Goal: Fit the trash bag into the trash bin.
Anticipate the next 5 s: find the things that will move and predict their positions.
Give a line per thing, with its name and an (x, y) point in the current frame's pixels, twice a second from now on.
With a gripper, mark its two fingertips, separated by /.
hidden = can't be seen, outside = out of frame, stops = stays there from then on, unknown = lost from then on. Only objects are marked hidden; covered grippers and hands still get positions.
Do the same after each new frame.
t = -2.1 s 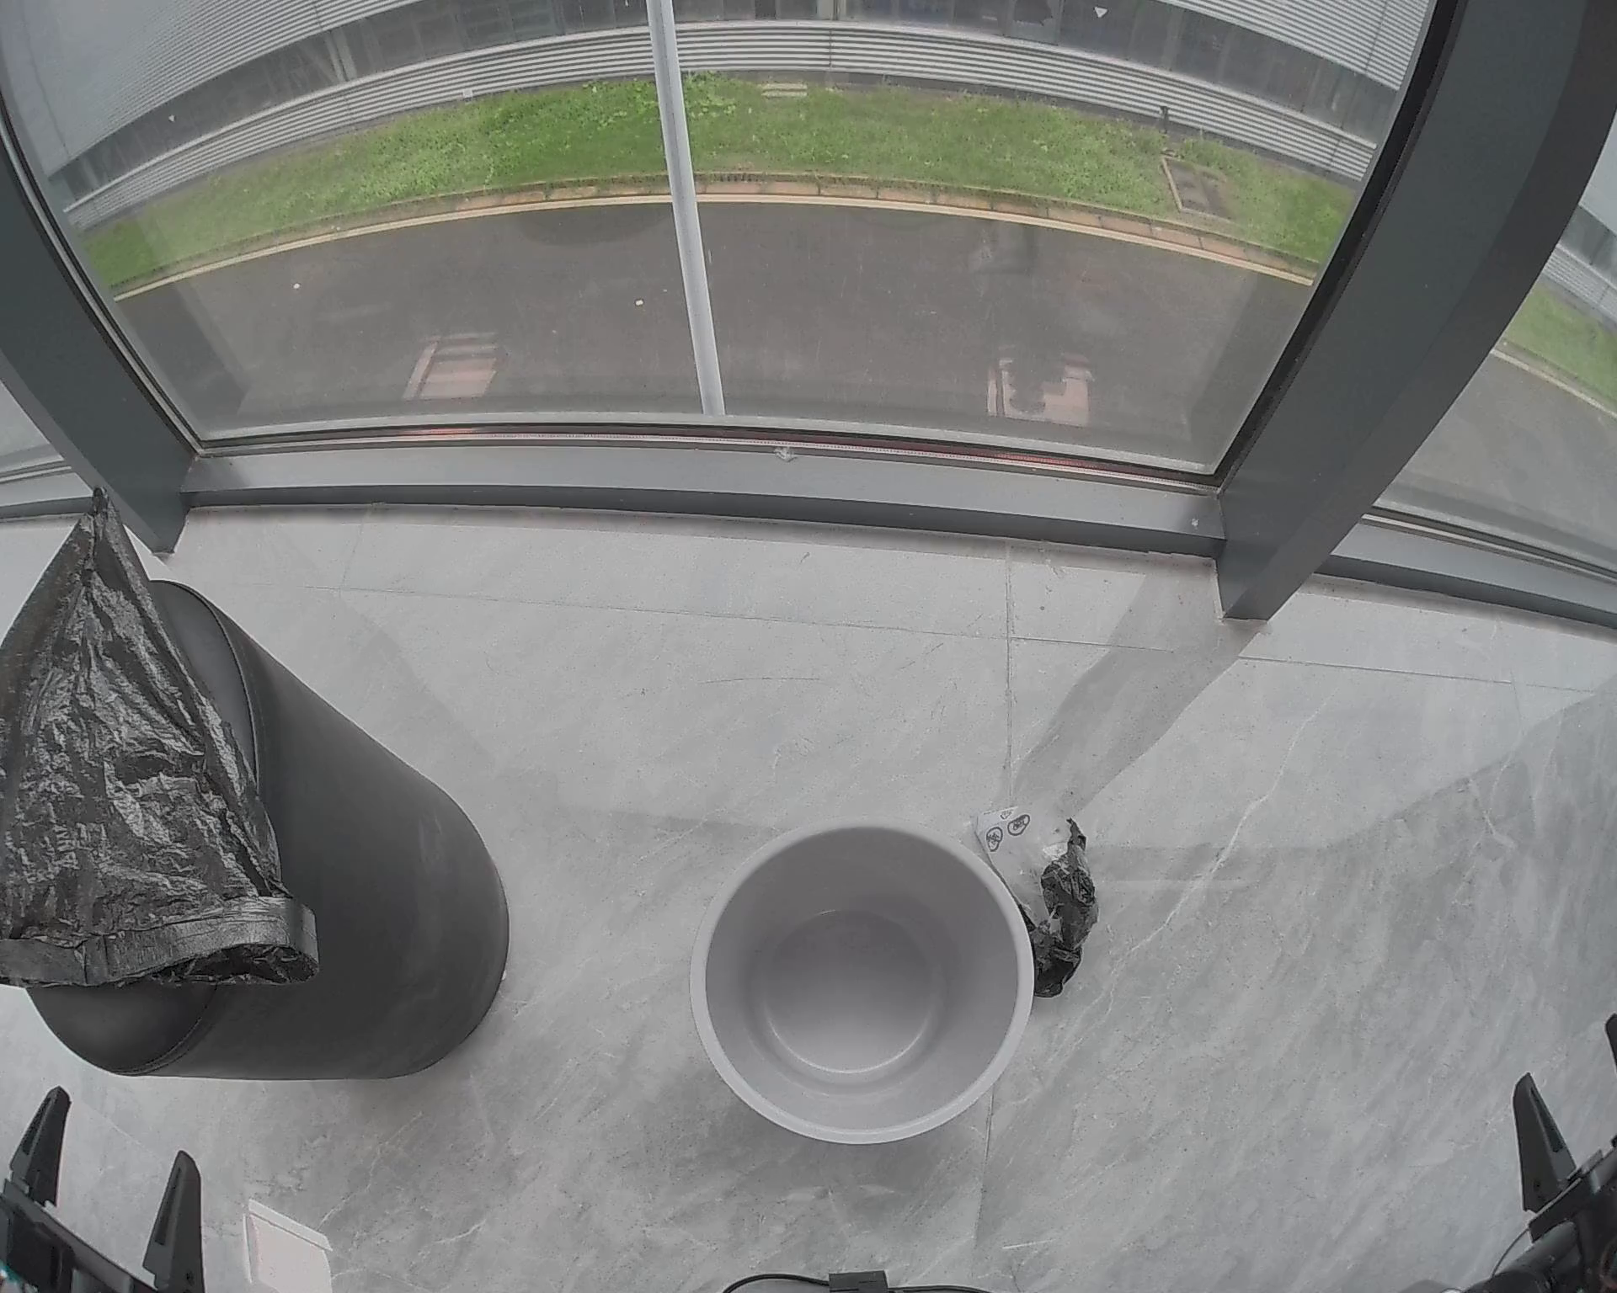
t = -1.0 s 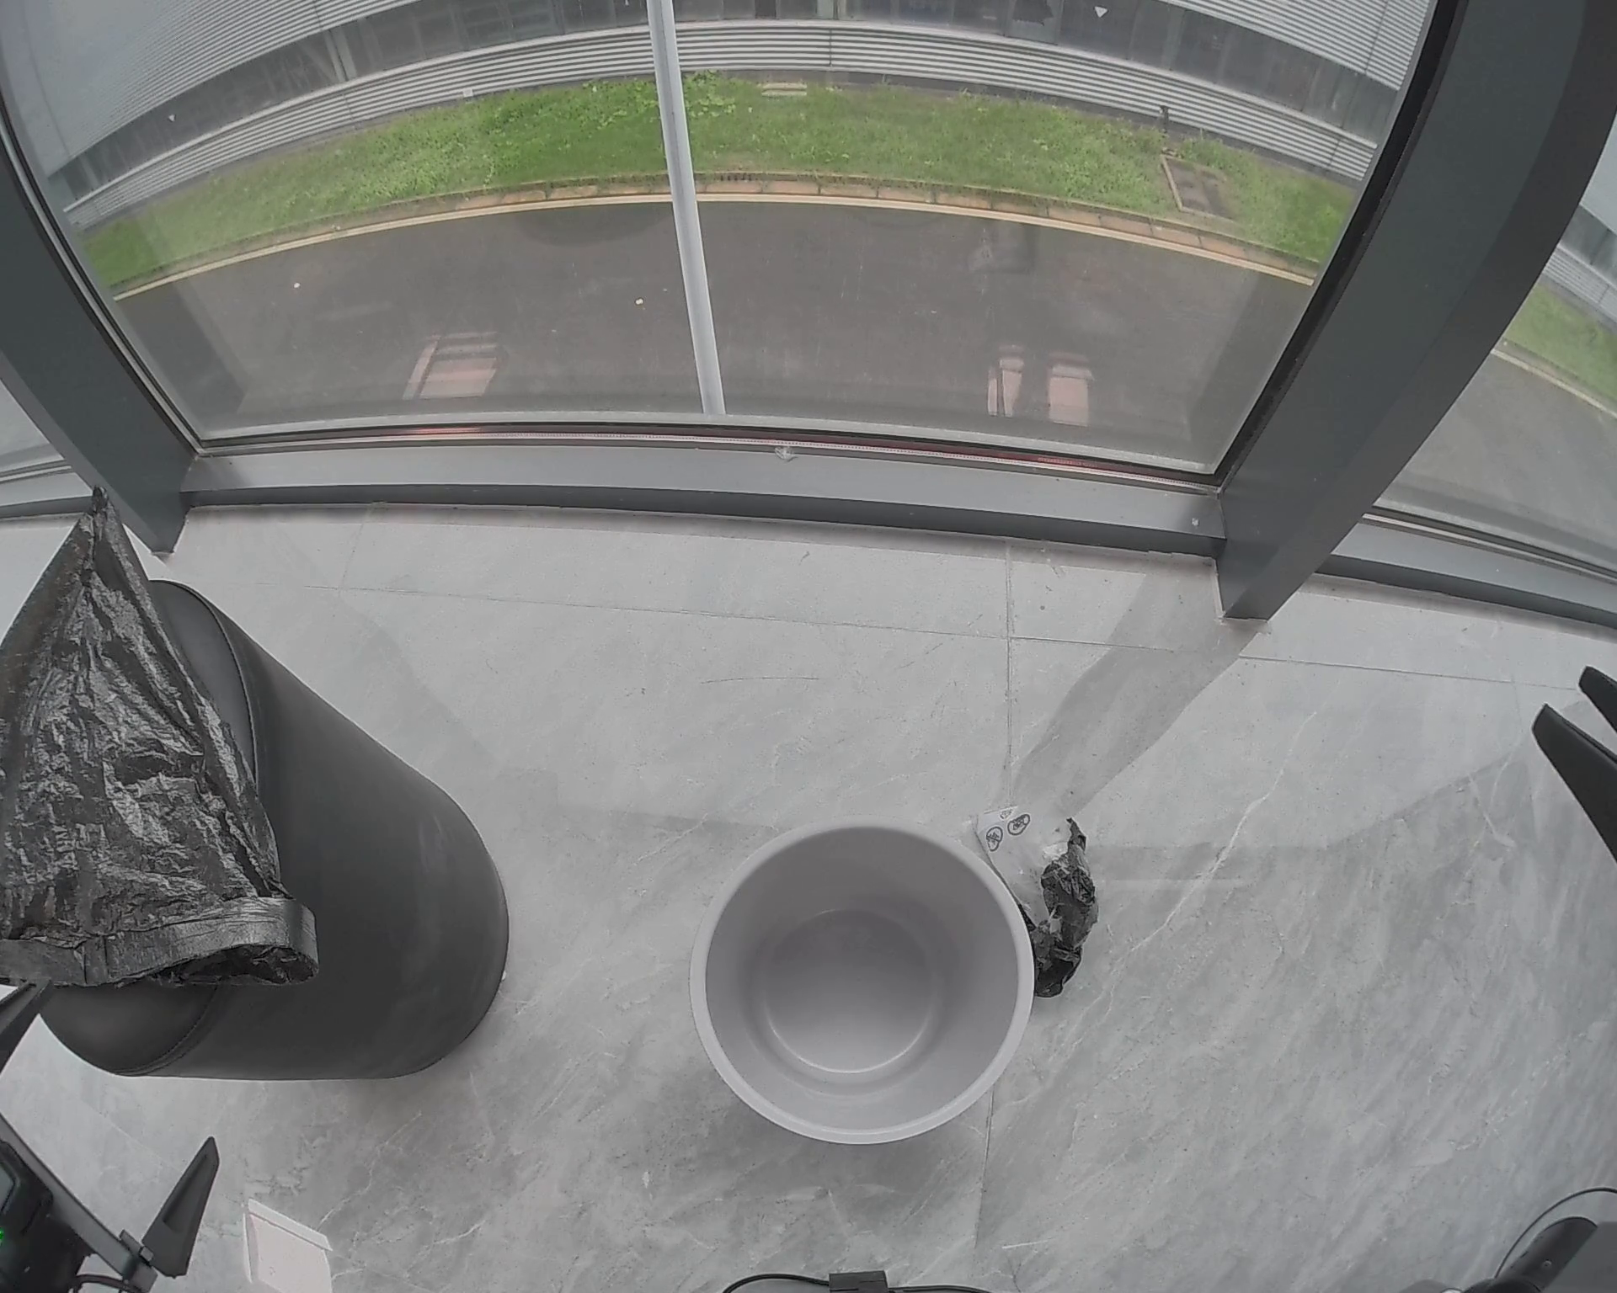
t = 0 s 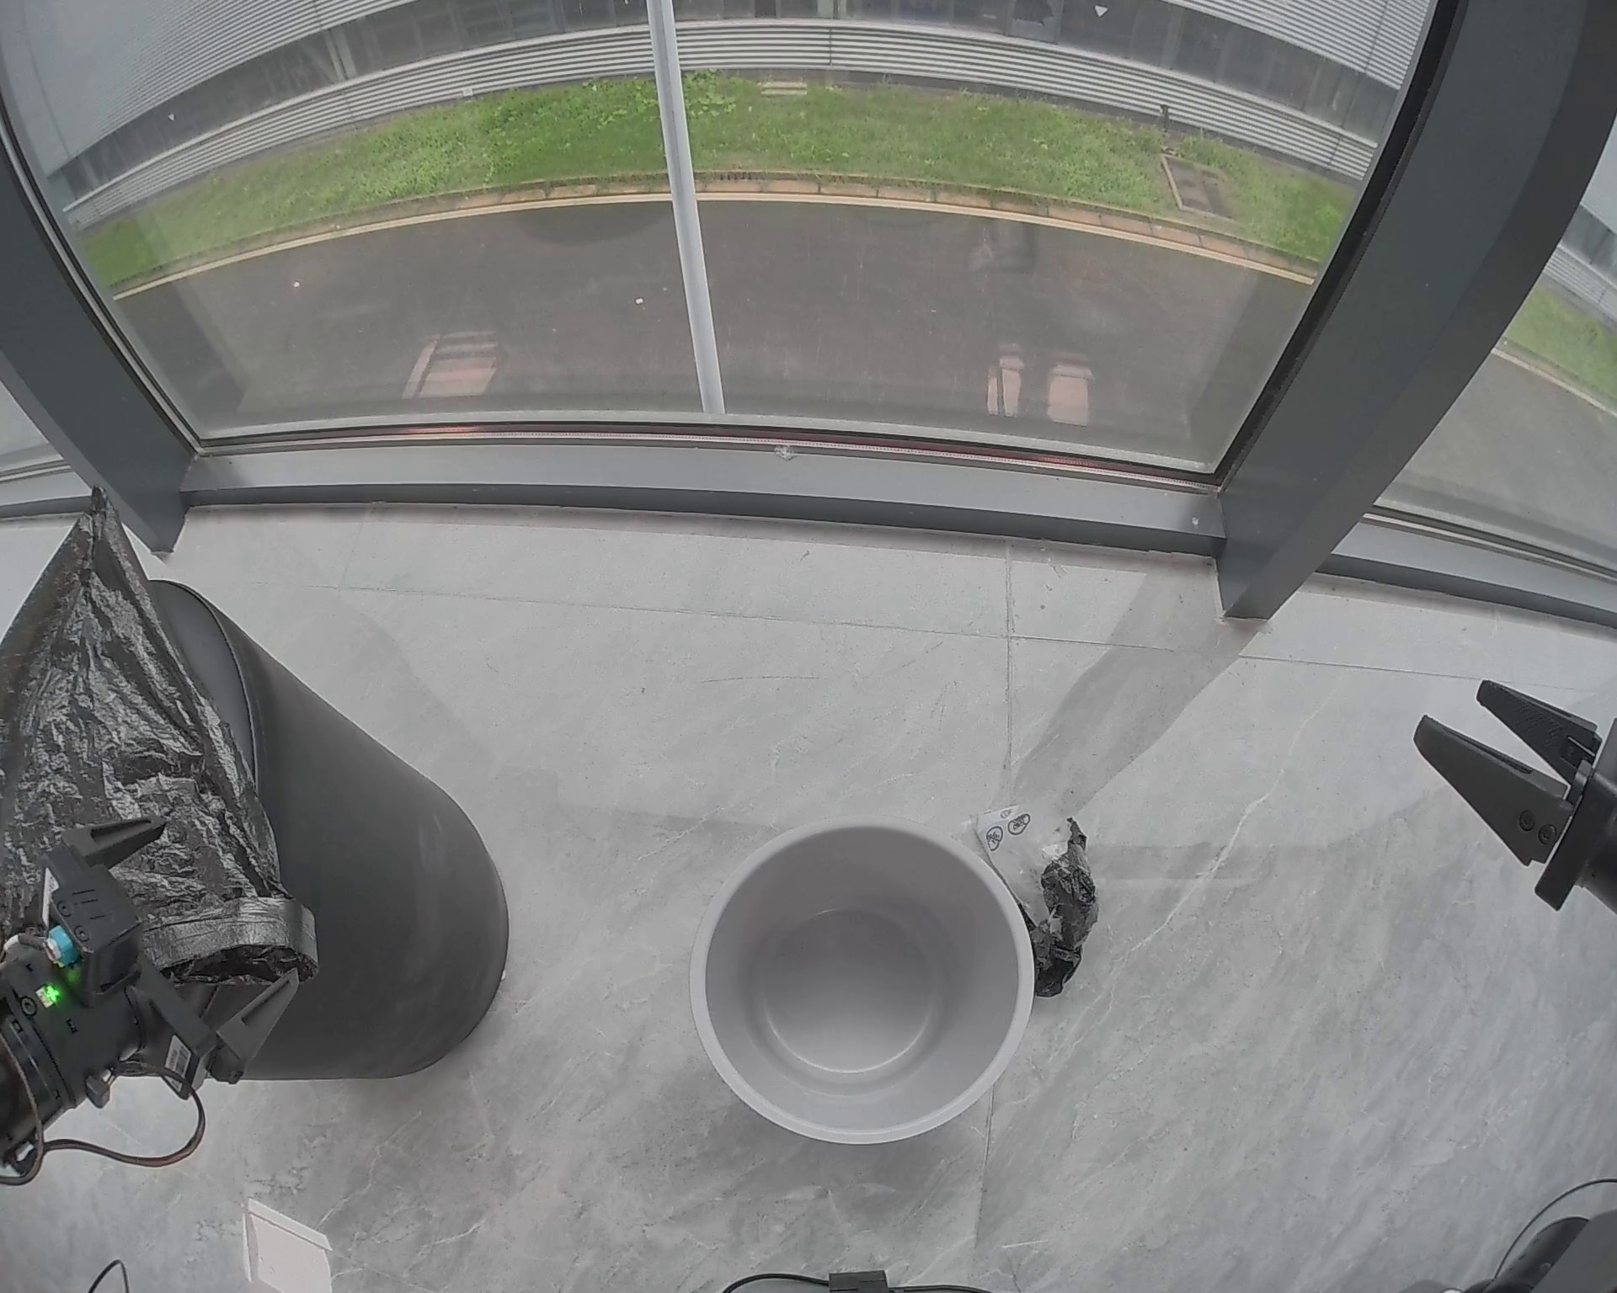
black trash bag: (121, 790) (121, 790) (119, 784) (98, 760) (119, 742) (131, 727) (355, 622) (578, 518) (713, 454) stops
robot's left gripper: (175, 838)/(297, 980) (177, 810)/(290, 949) (167, 750)/(271, 879) (200, 793)/(229, 825) (221, 718)/(228, 721) (194, 557)/(198, 552) (306, 426)/(310, 417) (571, 229)/(577, 218) (709, 222)/(714, 208) (713, 216)/(718, 201) (720, 207)/(725, 192)
robot's right gripper: (1430, 727)/(1487, 692) (1425, 732)/(1483, 697) (1426, 731)/(1483, 696) (1425, 736)/(1482, 701) (1417, 749)/(1476, 712) (1383, 811)/(1448, 764) (1390, 723)/(1454, 711) (1089, 688)/(1218, 675) (887, 752)/(1039, 721) (805, 787)/(962, 754) (777, 842)/(935, 800)

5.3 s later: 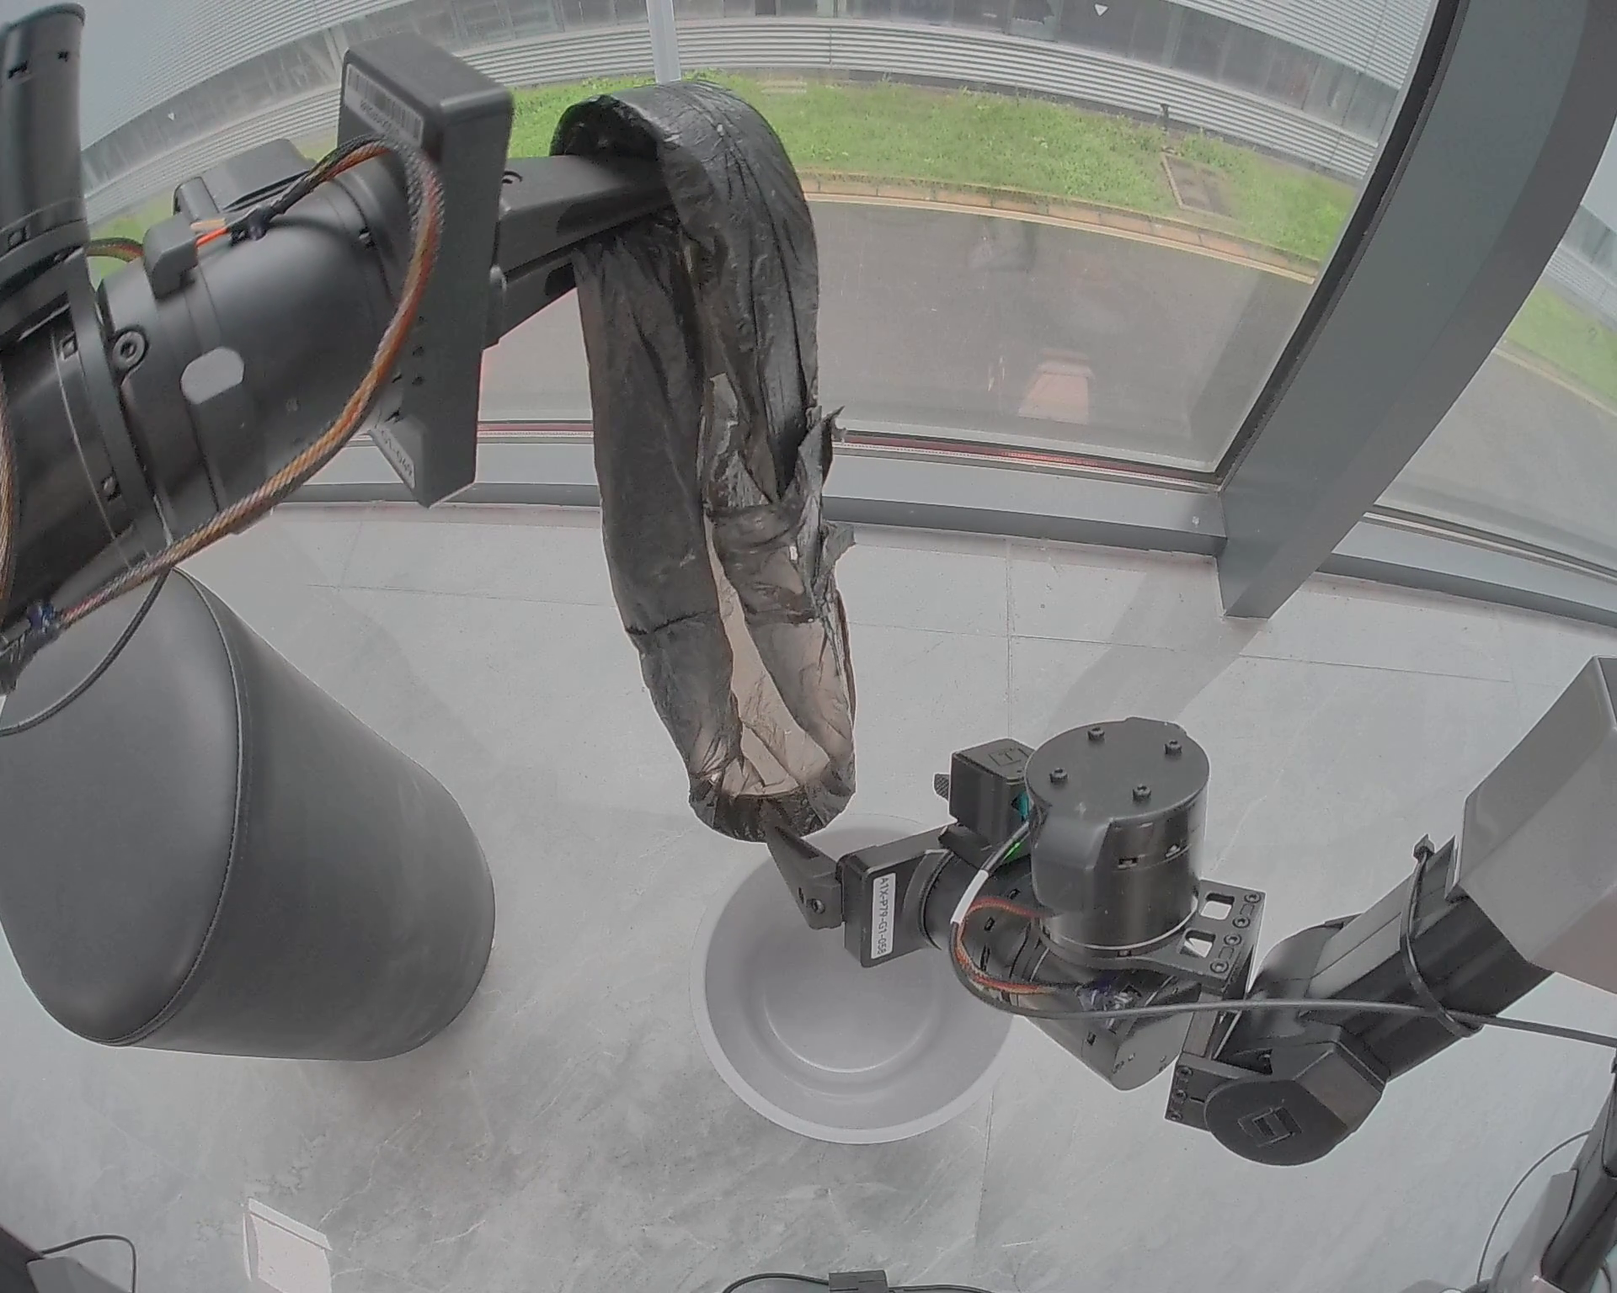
black trash bag: (715, 447) (690, 452) (680, 450) (699, 508) (740, 662) (796, 802) (852, 942) (899, 1003) (937, 1005) (966, 997) (995, 990)
robot's left gripper: (718, 225)/(723, 210) (711, 250)/(715, 233) (701, 239)/(706, 222) (699, 269)/(704, 252) (626, 542)/(630, 531) (613, 718)/(616, 710) (675, 835)/(679, 829) (727, 886)/(731, 879) (782, 920)/(787, 914) (813, 914)/(818, 908) (871, 911)/(876, 905)
robot's right gripper: (779, 827)/(937, 784) (763, 758)/(918, 716) (741, 764)/(885, 721) (819, 774)/(826, 771) (896, 926)/(902, 920) (960, 1124)/(964, 1118) (1026, 1199)/(1029, 1192) (1078, 1215)/(1081, 1208) (1120, 1209)/(1123, 1202) (1143, 1163)/(1146, 1157) (1168, 1129)/(1171, 1124)

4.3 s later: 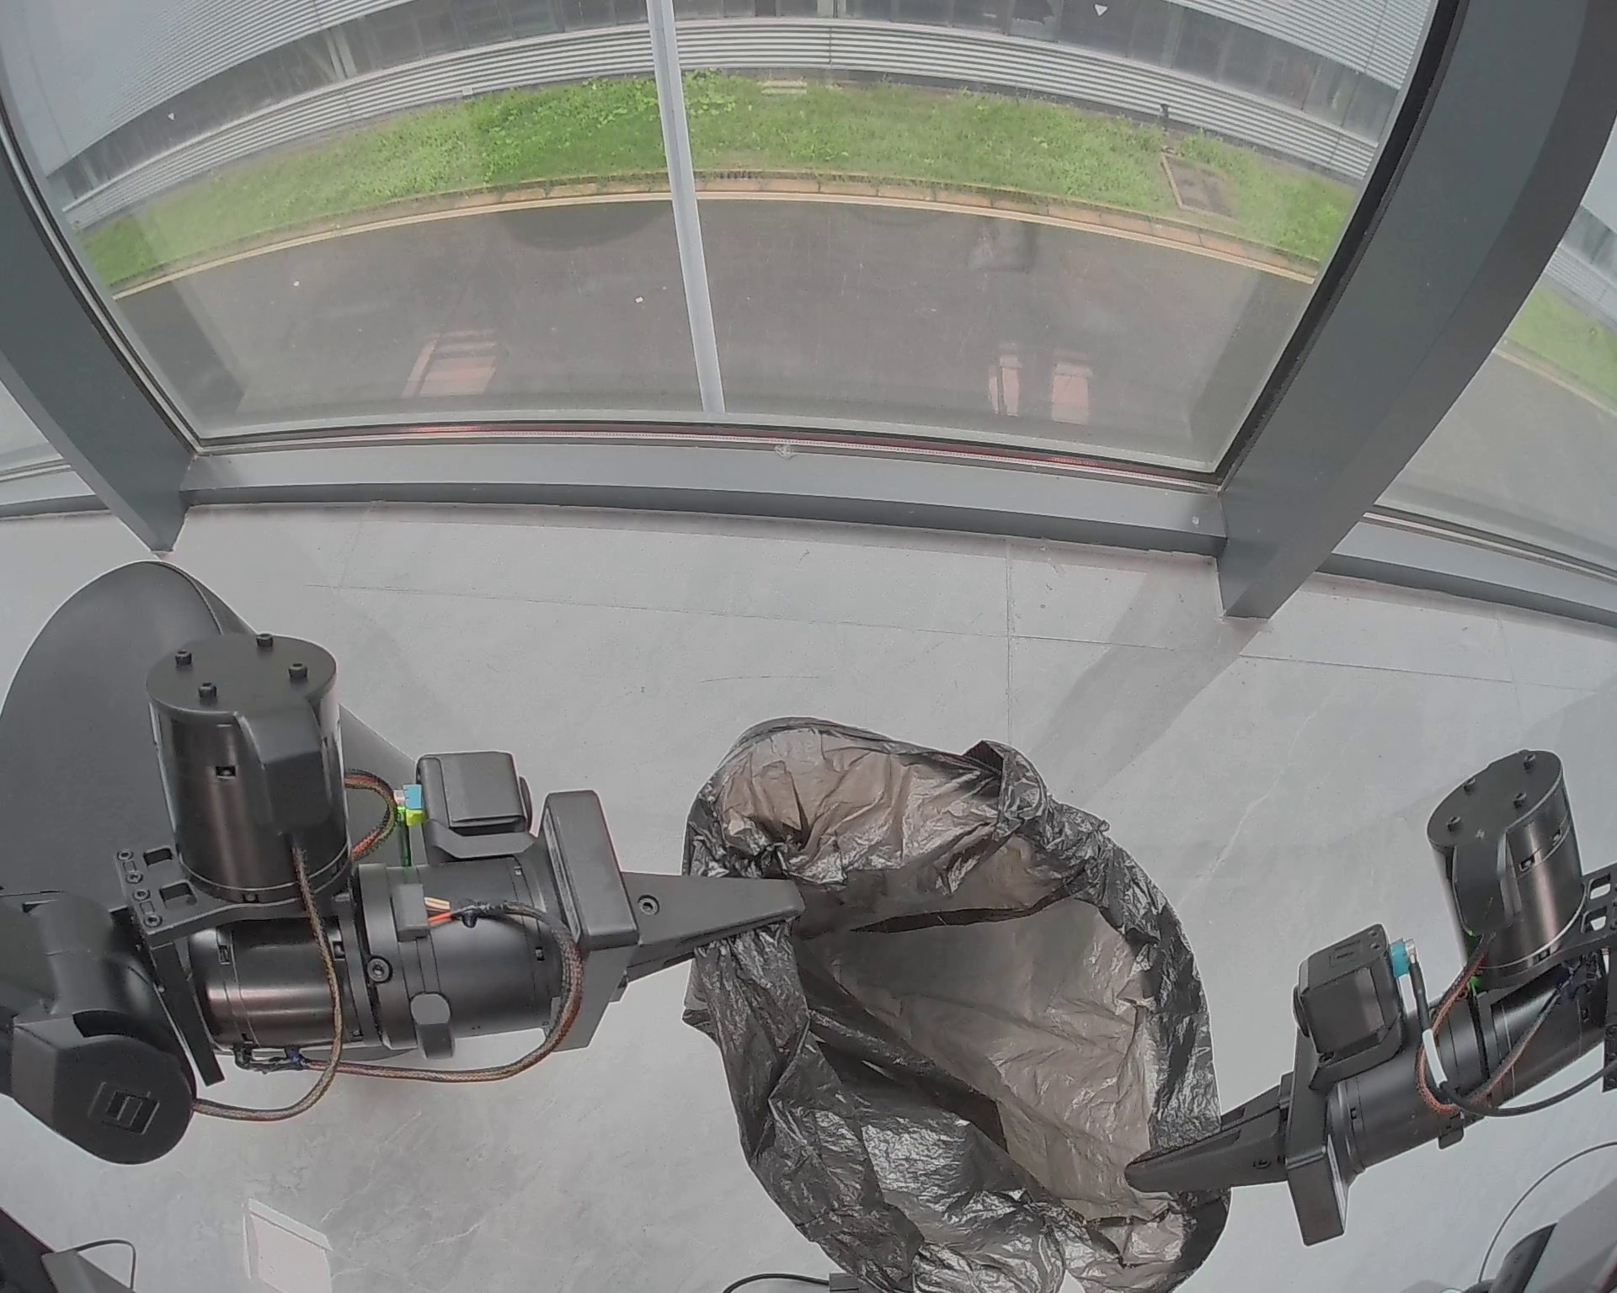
black trash bag: (955, 1000) (984, 993) (1012, 986) (973, 962) (915, 932) (853, 901) (822, 903) (812, 926) (806, 949) (819, 969) (831, 989)
robot's left gripper: (796, 922)/(801, 916) (851, 911)/(856, 905) (883, 915)/(888, 909) (881, 917)/(886, 911) (774, 853)/(777, 847) (722, 829)/(725, 823) (680, 801)/(682, 795) (671, 826)/(674, 821) (674, 898)/(676, 893) (711, 963)/(714, 958) (717, 971)/(720, 966)
robot's right gripper: (1135, 1177)/(1138, 1171) (1163, 1133)/(1166, 1128) (1172, 1101)/(1175, 1096) (1158, 1087)/(1161, 1082) (1028, 1004)/(1032, 1000) (957, 1006)/(960, 1003) (896, 953)/(900, 950) (877, 1005)/(882, 1001) (924, 1058)/(927, 1054) (974, 1107)/(977, 1104) (996, 1096)/(1000, 1093)

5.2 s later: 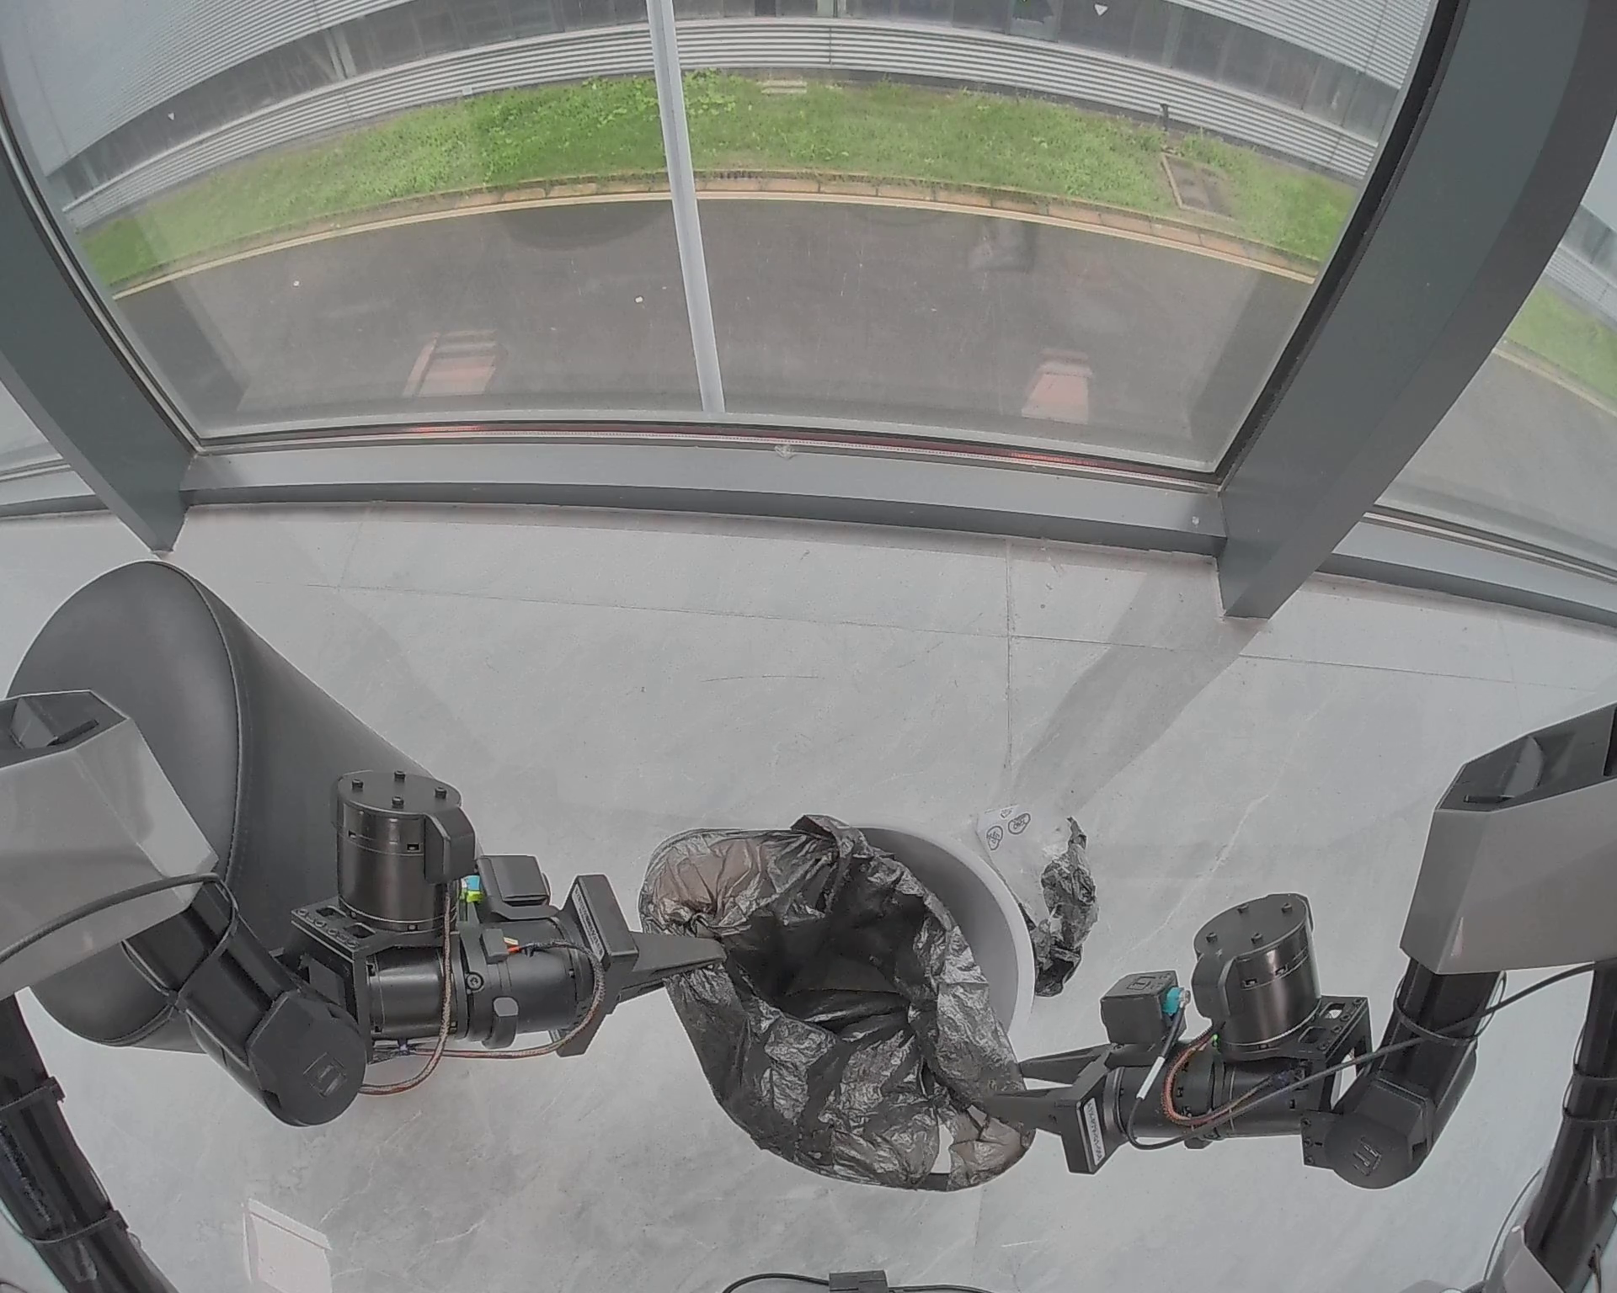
black trash bag: (836, 998) (835, 990) (834, 983) (834, 980) (832, 980) (838, 980) (852, 980) (861, 982) (870, 984) (874, 979) (863, 964)
robot's left gripper: (718, 969)/(721, 965) (723, 962)/(726, 958) (720, 953)/(724, 948) (720, 955)/(723, 950) (718, 954)/(721, 949) (725, 960)/(728, 956) (729, 965)/(732, 961) (736, 963)/(740, 959) (722, 951)/(726, 948) (731, 944)/(734, 941) (710, 904)/(713, 901)
robot's right gripper: (992, 1101)/(1023, 1074) (966, 1038)/(1064, 968) (931, 902)/(1043, 840) (895, 906)/(1010, 839) (877, 910)/(991, 842) (901, 874)/(1013, 816) (957, 861)/(1070, 806) (1008, 849)/(1118, 800) (1011, 858)/(1121, 808) (1039, 875)/(1147, 826) (1029, 856)/(1138, 809)

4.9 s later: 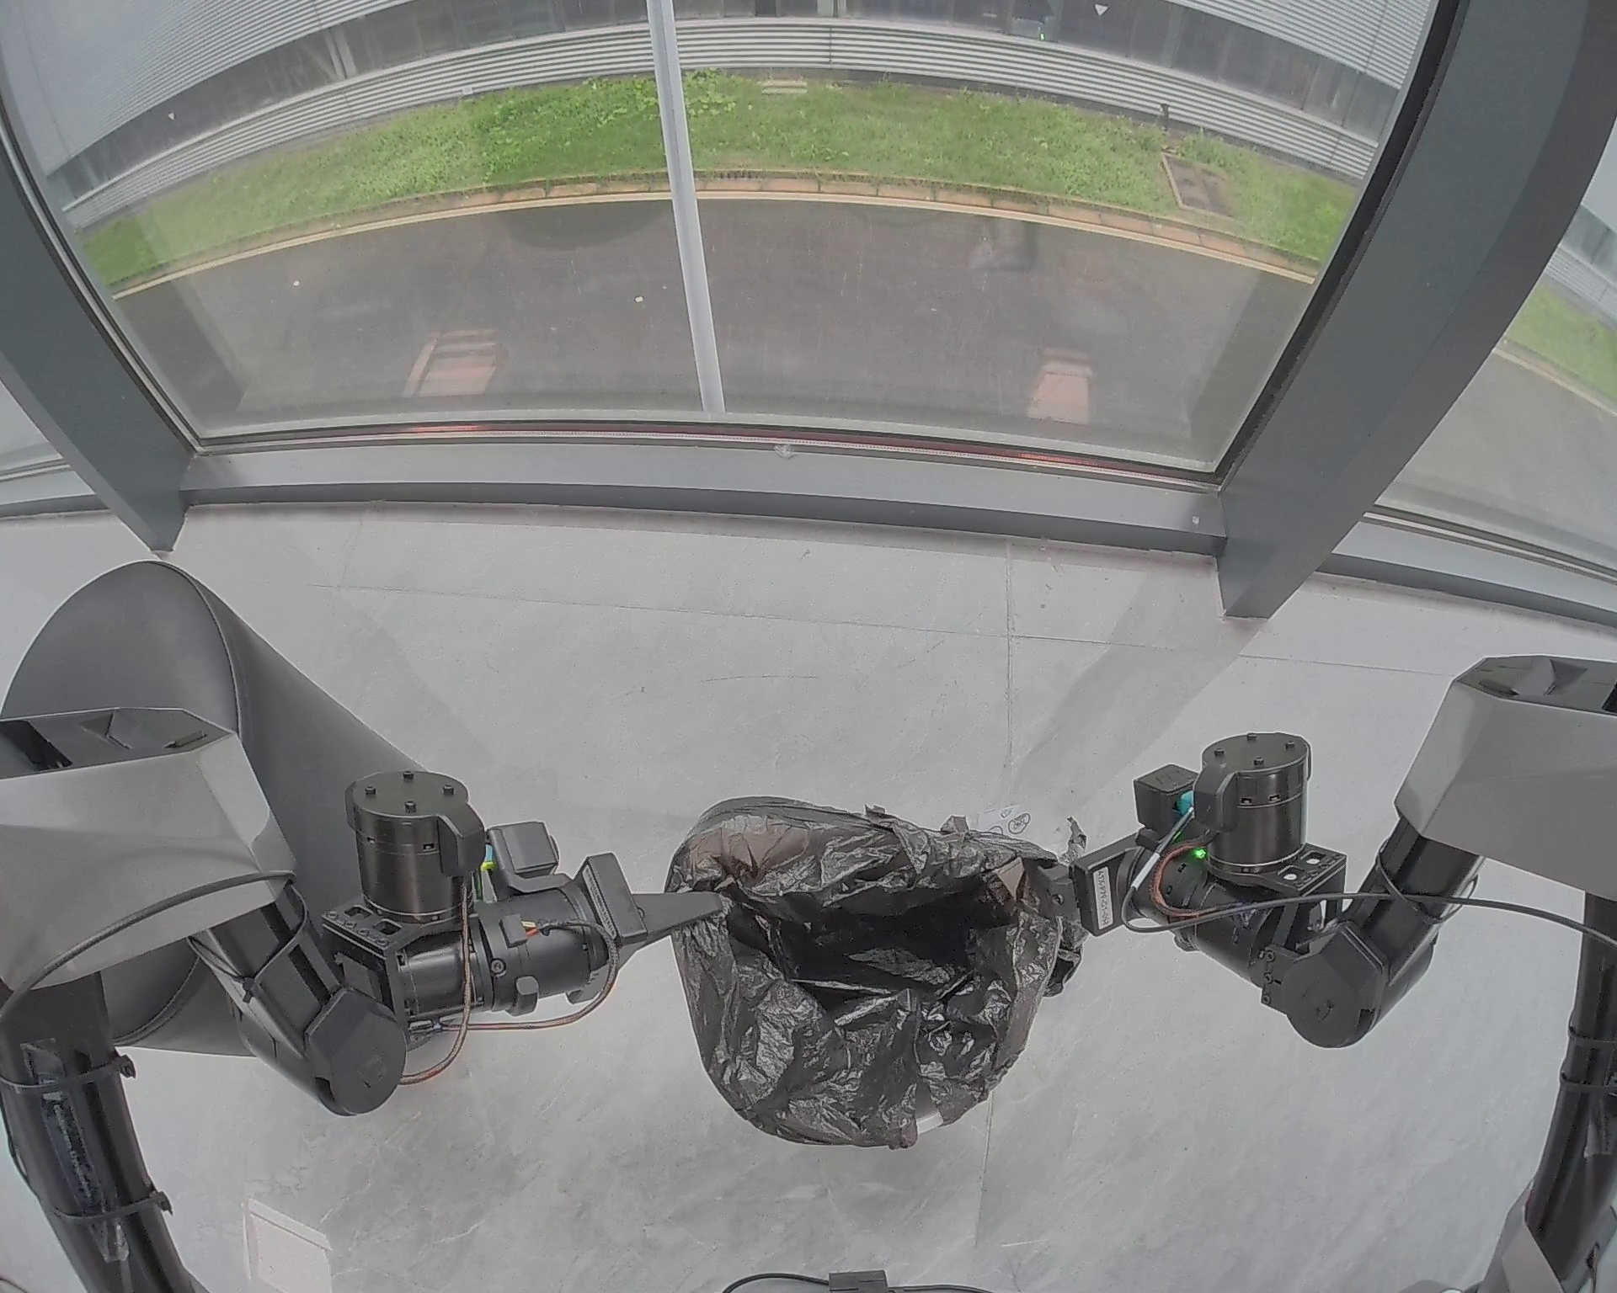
robot's left gripper: (715, 919)/(718, 915) (693, 895)/(696, 892) (665, 921)/(722, 862) (600, 893)/(684, 862) (597, 922)/(689, 905) (600, 948)/(693, 936) (606, 960)/(697, 948) (607, 968)/(699, 961) (575, 926)/(671, 915) (544, 897)/(642, 885) (522, 852)/(620, 833)
robot's right gripper: (1031, 854)/(1141, 807) (1025, 864)/(1134, 818) (1024, 867)/(1132, 820) (1024, 860)/(1132, 814) (1023, 863)/(1131, 817) (1022, 865)/(1129, 820) (1021, 864)/(1129, 819) (1021, 865)/(1129, 819) (1022, 859)/(1131, 813) (1015, 849)/(1125, 806) (942, 869)/(1054, 832)

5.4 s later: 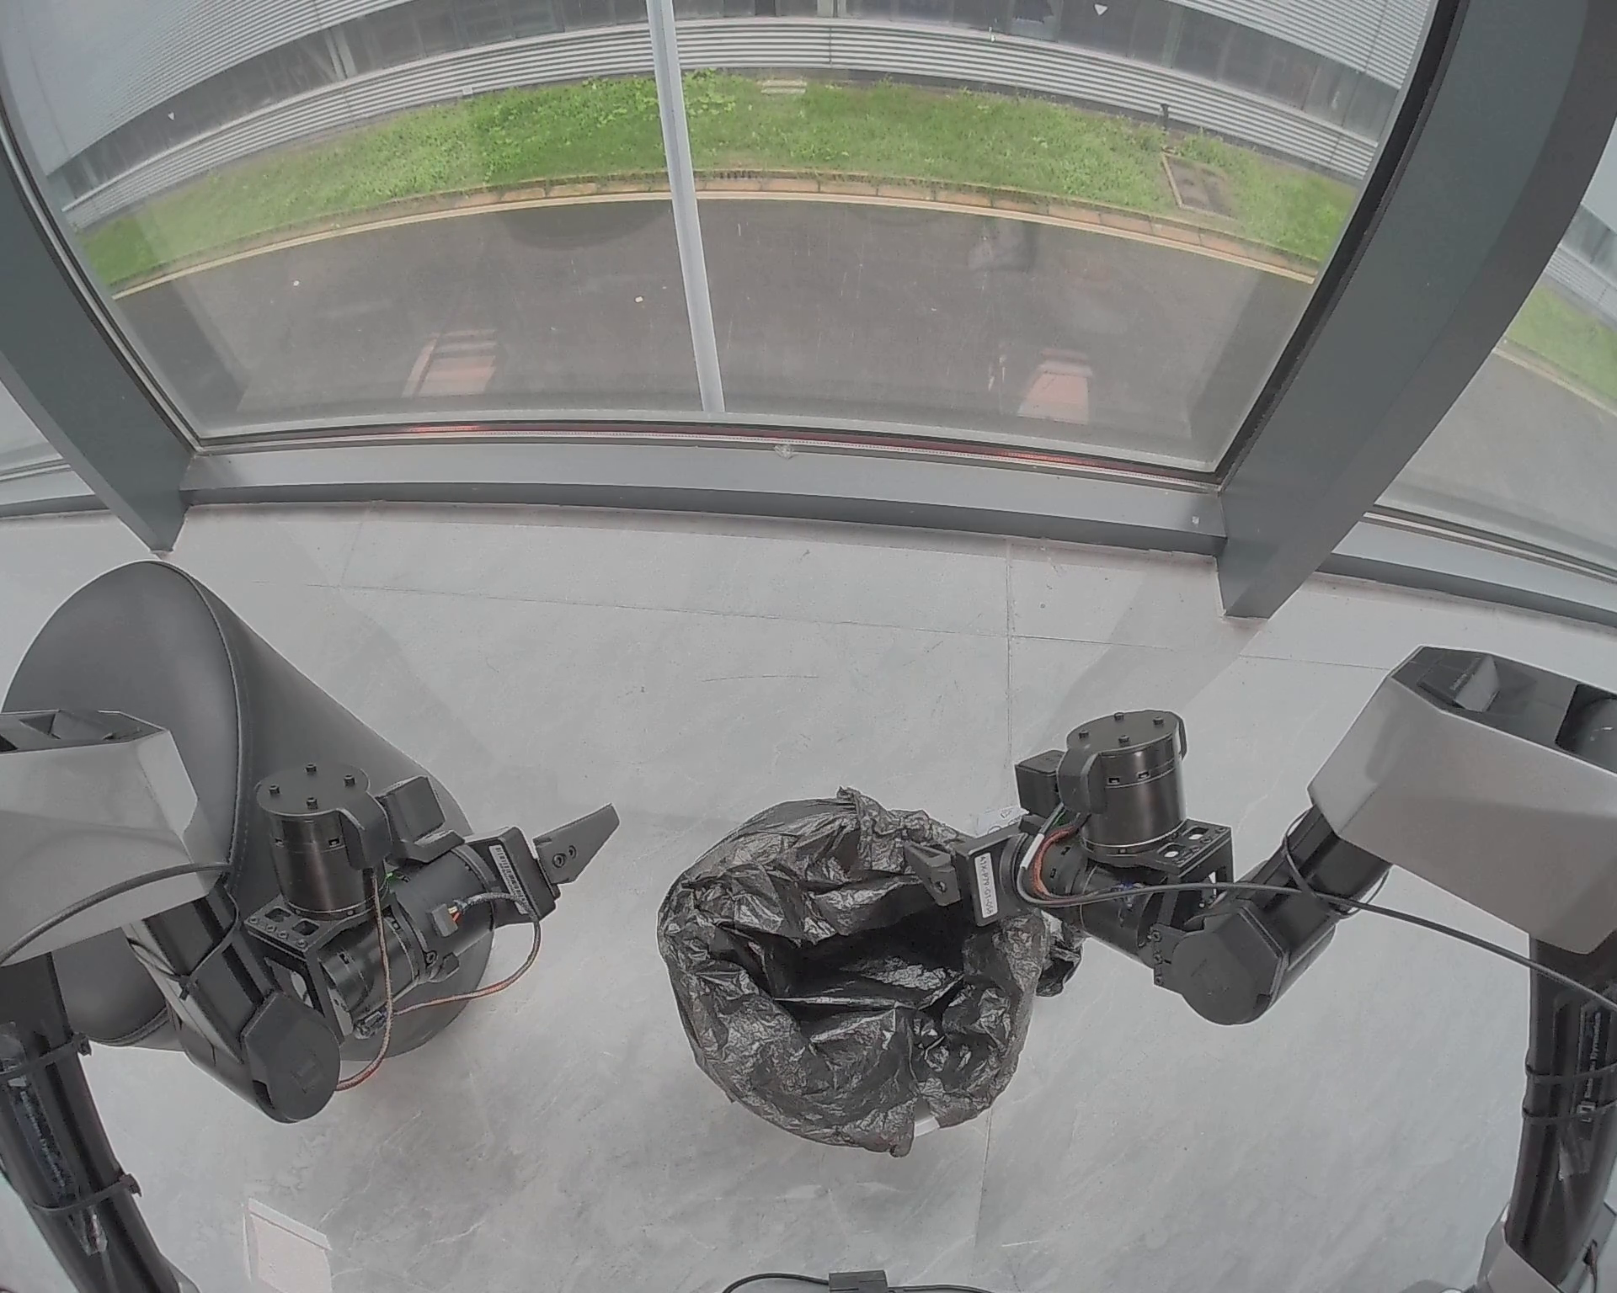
robot's left gripper: (518, 849)/(615, 829) (521, 859)/(619, 841) (526, 867)/(623, 849) (528, 869)/(625, 851) (528, 867)/(625, 849) (521, 830)/(622, 815) (421, 799)/(539, 794) (419, 817)/(537, 820) (431, 836)/(548, 841) (450, 862)/(566, 869) (463, 875)/(581, 885)
robot's right gripper: (914, 848)/(1027, 805) (892, 874)/(1003, 828) (899, 881)/(1007, 837) (909, 880)/(1015, 837) (899, 903)/(1009, 854) (945, 850)/(1068, 794) (1117, 819)/(1236, 782) (1096, 833)/(1203, 808) (1038, 828)/(1137, 806) (1020, 842)/(1115, 820) (1007, 833)/(1100, 812)

